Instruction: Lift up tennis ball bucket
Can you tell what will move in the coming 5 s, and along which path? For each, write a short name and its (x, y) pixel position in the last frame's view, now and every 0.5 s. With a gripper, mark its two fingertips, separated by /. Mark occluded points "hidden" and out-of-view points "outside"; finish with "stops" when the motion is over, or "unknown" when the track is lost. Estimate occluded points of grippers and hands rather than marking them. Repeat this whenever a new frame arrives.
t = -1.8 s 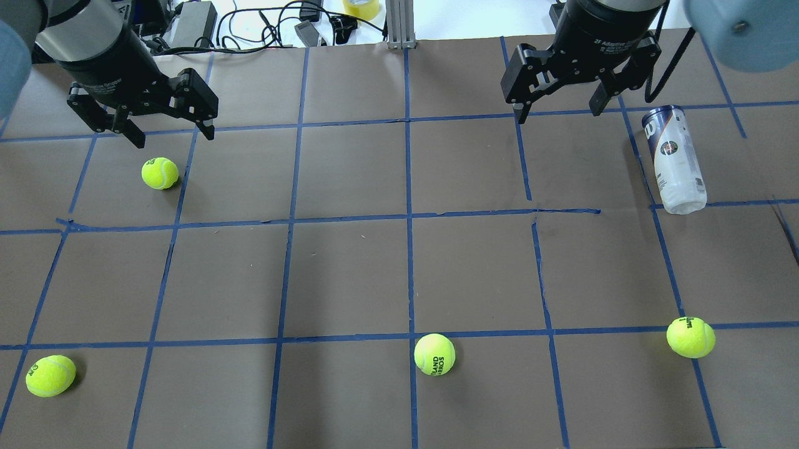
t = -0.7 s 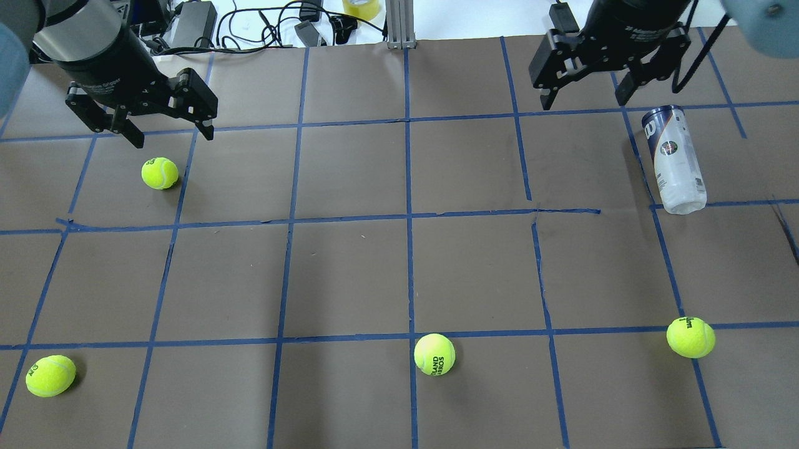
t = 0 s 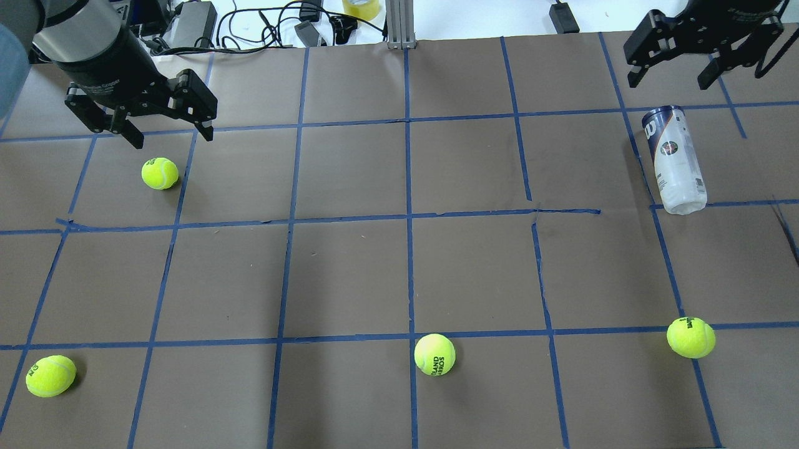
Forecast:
white and blue tennis ball can: (674, 160) (674, 160) (674, 160) (674, 160) (674, 159) (672, 152) (647, 140) (567, 130) (484, 137) (419, 155) (378, 186)
robot's left gripper: (145, 143)/(209, 136) (145, 144)/(209, 136) (147, 147)/(210, 140) (148, 150)/(212, 143) (146, 148)/(210, 141) (143, 147)/(207, 140) (141, 147)/(204, 141) (125, 142)/(189, 135) (91, 136)/(157, 128) (67, 134)/(133, 129) (64, 135)/(131, 130)
robot's right gripper: (651, 82)/(710, 84) (666, 107)/(715, 108) (659, 137)/(703, 138) (650, 154)/(692, 156) (649, 161)/(691, 162) (651, 161)/(682, 161) (632, 145)/(660, 144) (543, 136)/(568, 129) (461, 150)/(481, 133) (409, 171)/(418, 149) (374, 206)/(374, 179)

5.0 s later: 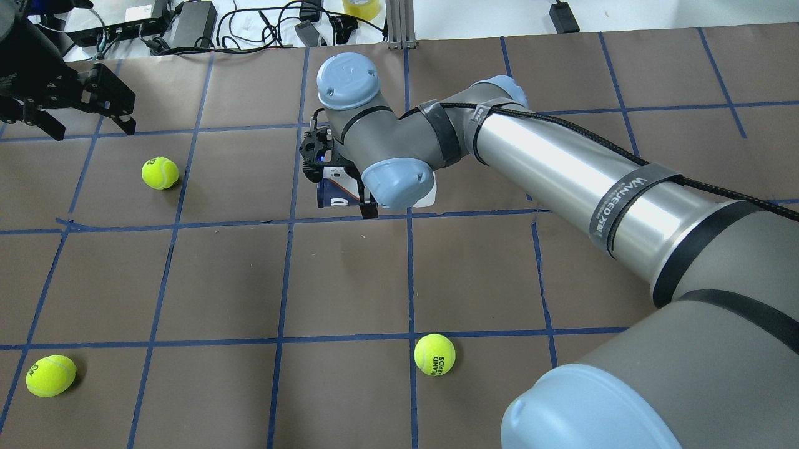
white and blue tennis ball can: (377, 187) (379, 201) (378, 202) stops
robot's left gripper: (64, 135)/(131, 130) (68, 137)/(134, 132) (70, 138)/(135, 133) (70, 138)/(135, 133) (77, 139)/(141, 132) (95, 144)/(155, 138) (174, 156)/(219, 144) (241, 169)/(274, 152) (275, 175)/(300, 155) (302, 188)/(324, 169) (314, 203)/(336, 185)
robot's right gripper: (374, 207)/(373, 180) (378, 220)/(376, 193) (377, 222)/(375, 188) (373, 220)/(374, 181) (384, 194)/(389, 152) (438, 149)/(458, 105) (541, 116)/(583, 78) (595, 104)/(662, 81) (578, 97)/(650, 91) (568, 97)/(641, 96) (566, 113)/(637, 112)

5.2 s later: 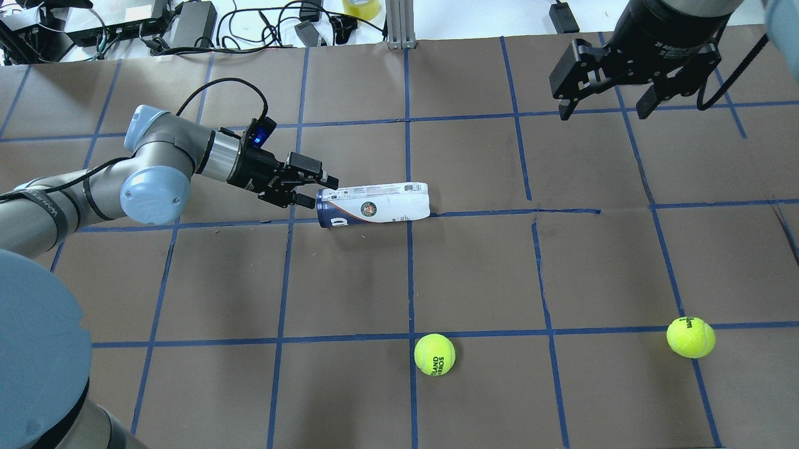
white and blue tennis ball can: (373, 205) (373, 205) (372, 197) (357, 166) (339, 129) (325, 114) (308, 141) (316, 148) stops
robot's left gripper: (320, 206)/(342, 189) (328, 211)/(350, 195) (339, 193)/(342, 190) (332, 154)/(332, 154) (317, 95)/(317, 95) (317, 95)/(317, 95) (313, 118)/(313, 118) (322, 127)/(322, 127) (313, 123)/(343, 125) (284, 104)/(337, 107) (194, 84)/(253, 84)
robot's right gripper: (564, 118)/(635, 118) (568, 114)/(639, 112) (571, 110)/(642, 108) (570, 103)/(641, 101) (570, 103)/(641, 101) (568, 104)/(638, 103) (568, 105)/(638, 104) (568, 107)/(638, 105) stops

